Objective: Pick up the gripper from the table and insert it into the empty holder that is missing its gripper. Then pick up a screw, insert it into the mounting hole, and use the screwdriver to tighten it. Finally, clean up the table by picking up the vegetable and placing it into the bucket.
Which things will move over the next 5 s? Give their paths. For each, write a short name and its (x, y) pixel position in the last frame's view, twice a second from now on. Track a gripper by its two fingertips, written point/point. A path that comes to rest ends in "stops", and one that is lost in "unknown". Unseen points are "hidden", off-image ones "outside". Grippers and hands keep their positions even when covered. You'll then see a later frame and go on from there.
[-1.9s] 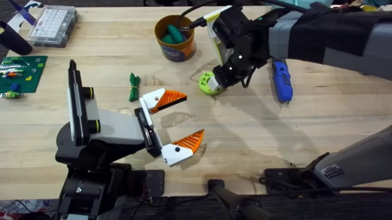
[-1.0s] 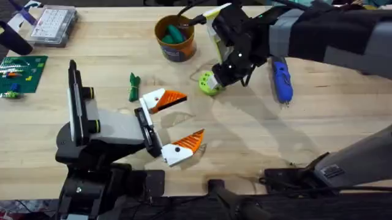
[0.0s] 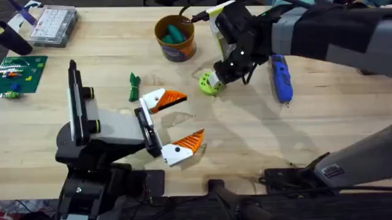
robot's right gripper: (217, 83)/(227, 78) (219, 82)/(225, 79) (222, 80)/(222, 80) (222, 80)/(222, 80) (223, 71)/(223, 71) (236, 64)/(236, 64) (213, 45)/(213, 45) (170, 61)/(170, 61) (166, 91)/(166, 91) (162, 89)/(162, 89) (159, 94)/(159, 94)

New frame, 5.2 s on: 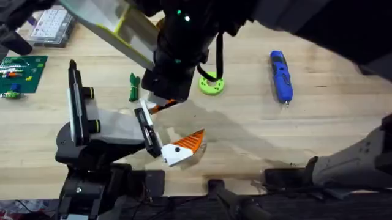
robot's right gripper: (159, 95)/(159, 95) (157, 94)/(157, 94) (156, 94)/(156, 94) (157, 96)/(157, 96) (159, 97)/(159, 97) (158, 96)/(158, 96) (159, 98)/(159, 98) (155, 97)/(155, 97) (157, 101)/(157, 101) (157, 101)/(157, 101) (154, 115)/(166, 82)

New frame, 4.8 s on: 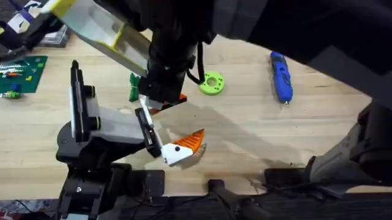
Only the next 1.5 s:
robot's right gripper: (157, 101)/(157, 101) (155, 115)/(166, 81) (163, 119)/(175, 82) (178, 109)/(191, 71)

